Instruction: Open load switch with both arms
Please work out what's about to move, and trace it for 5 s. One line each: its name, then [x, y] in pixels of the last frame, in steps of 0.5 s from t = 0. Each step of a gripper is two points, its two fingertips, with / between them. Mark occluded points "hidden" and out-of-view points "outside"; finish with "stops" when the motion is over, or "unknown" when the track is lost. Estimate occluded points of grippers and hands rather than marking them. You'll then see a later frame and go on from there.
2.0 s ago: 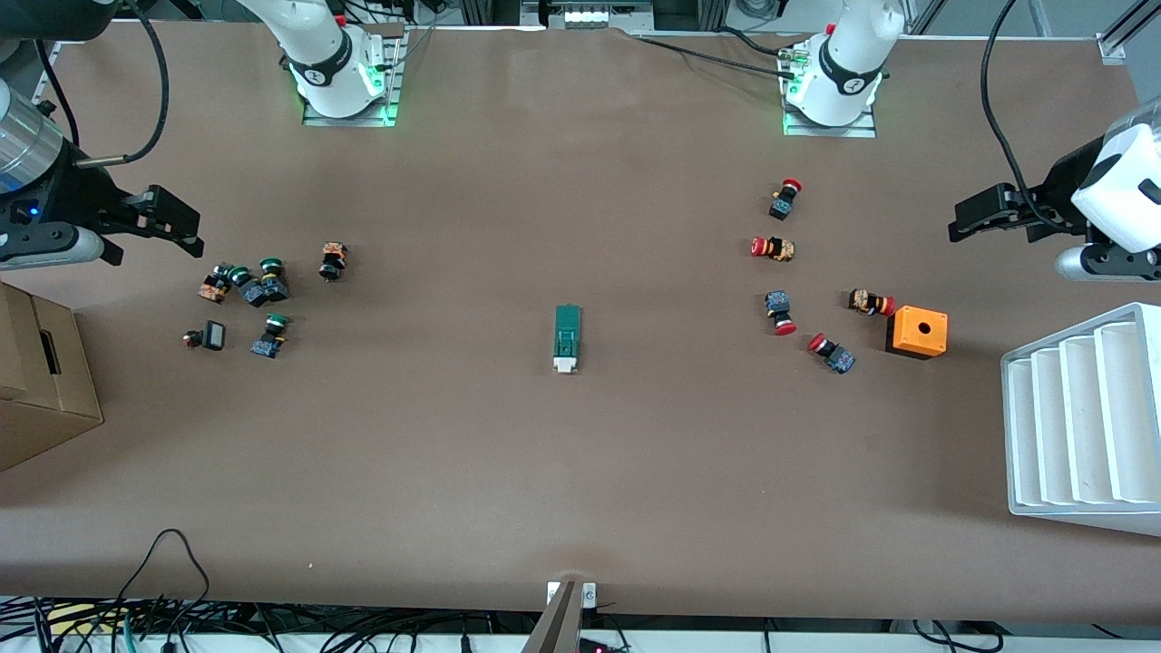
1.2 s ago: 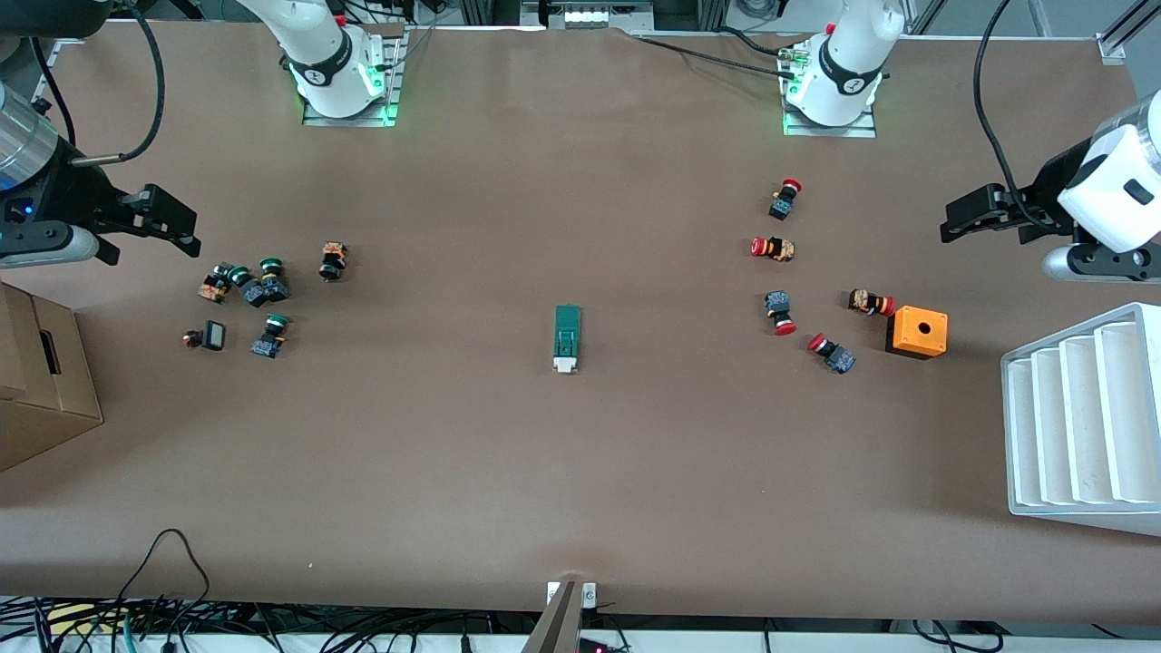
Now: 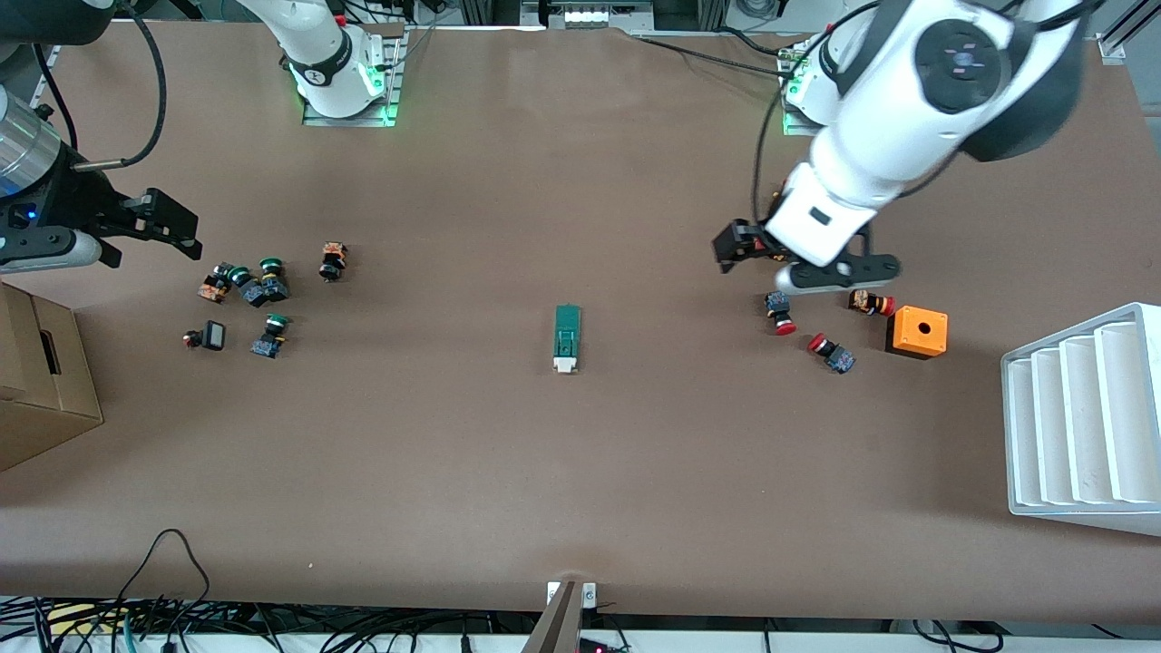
robot's left gripper: [725, 267]/[789, 260] [660, 276]/[719, 266] [603, 268]/[660, 259] [566, 256]/[621, 249] [544, 266]/[594, 265] [552, 275]/[600, 275] [554, 285]/[600, 287] [538, 296]/[584, 302] [544, 309]/[590, 316] [540, 312]/[585, 319] [540, 321]/[583, 329]
robot's right gripper: [114, 266]/[189, 258] [114, 266]/[188, 258] [114, 266]/[188, 258] [114, 266]/[188, 259] [113, 266]/[188, 259] [113, 266]/[188, 259] [114, 267]/[188, 259] [135, 292]/[206, 281] [168, 347]/[233, 334] [247, 404]/[298, 417] [384, 409]/[420, 444]

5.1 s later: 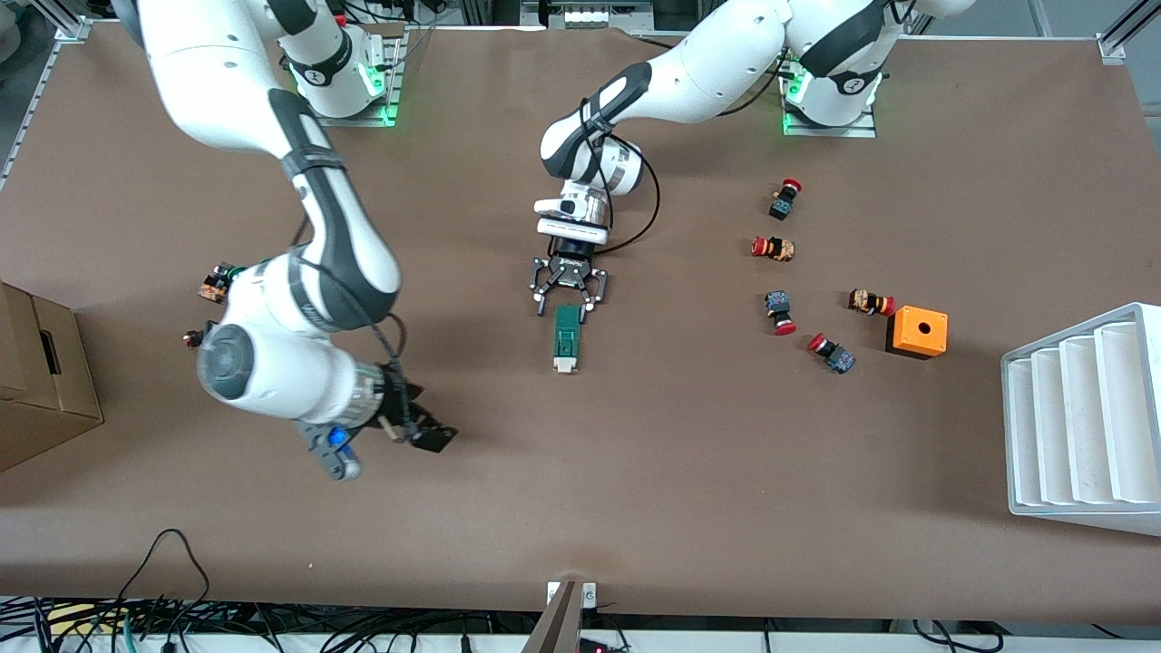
robot's right gripper: [417, 400]/[448, 439] [490, 370]/[509, 418] [547, 361]/[557, 405] [556, 362]/[560, 396] [560, 360]/[562, 393] [565, 355]/[567, 386] [571, 356]/[573, 382] stops

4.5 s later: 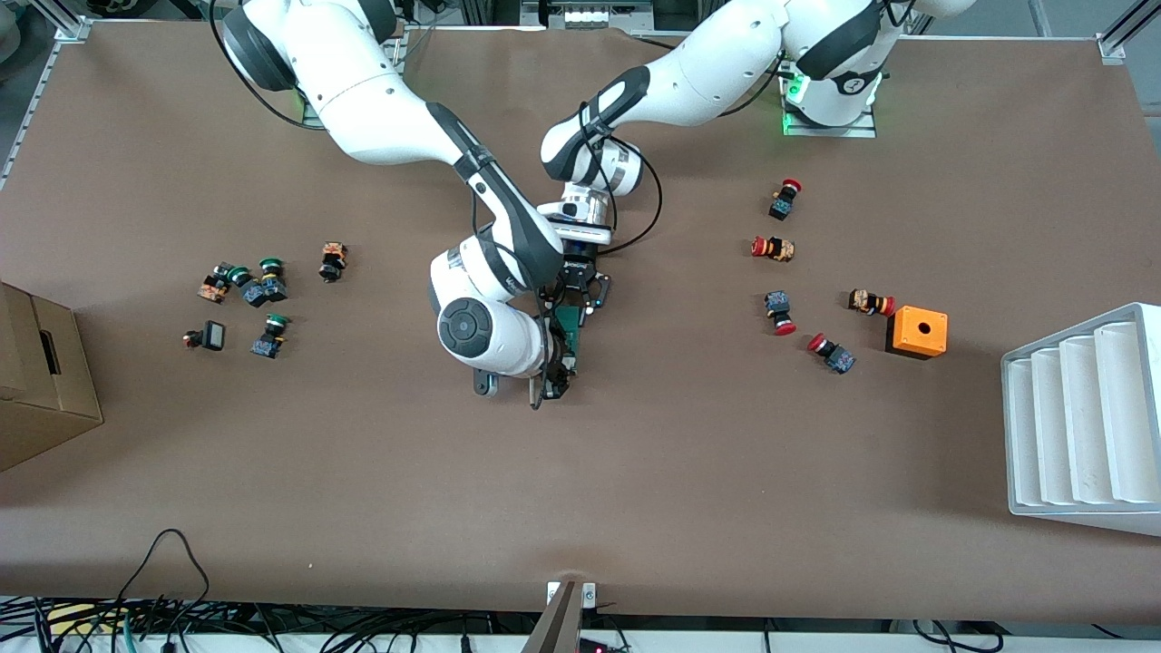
robot's right gripper: [569, 360]/[570, 377] [569, 357]/[570, 375] [570, 346]/[571, 364] [573, 333]/[574, 351] [569, 325]/[571, 343] [566, 319]/[568, 337] [565, 311]/[568, 328] [565, 309]/[568, 326] [566, 309]/[568, 326] [559, 310]/[563, 342] [477, 315]/[495, 365]

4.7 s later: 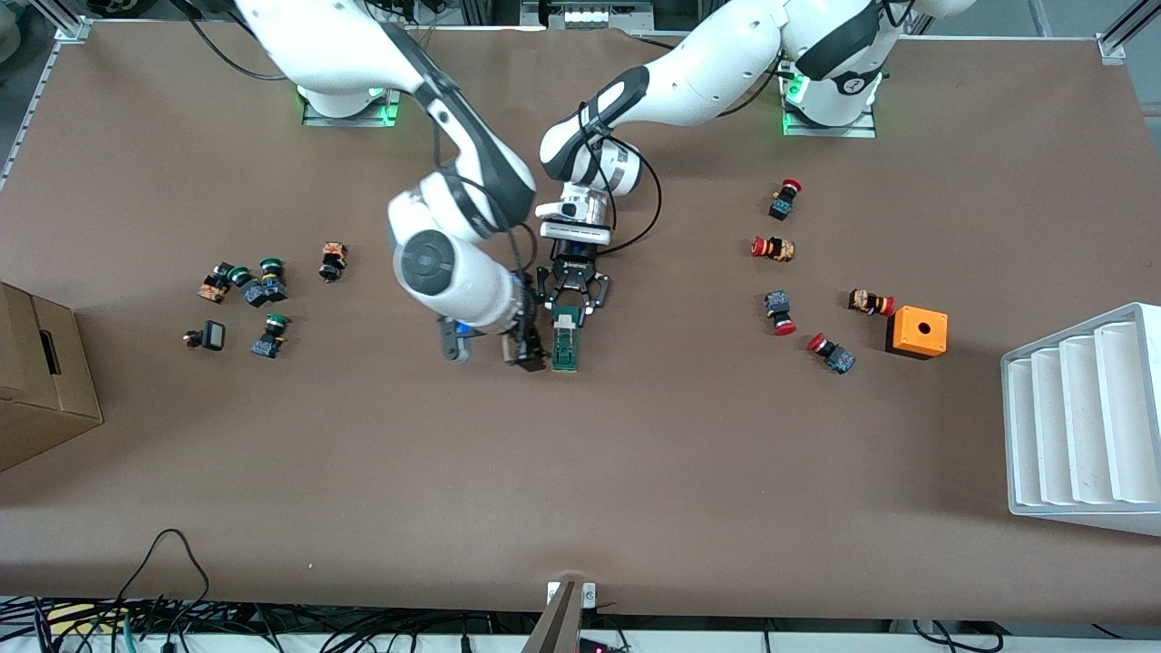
robot's left gripper: [553, 331]/[579, 334] [541, 337]/[577, 342] [529, 338]/[577, 345] [532, 327]/[580, 335] [539, 290]/[589, 293] [537, 262]/[591, 258] [547, 248]/[608, 236] [629, 248]/[697, 234] [772, 277]/[845, 264] [839, 285]/[912, 274] [999, 275]/[1077, 276]
robot's right gripper: [539, 310]/[546, 359] [414, 316]/[444, 361] [272, 309]/[324, 332] [180, 288]/[249, 288] [113, 283]/[187, 274] [79, 282]/[155, 270] stops

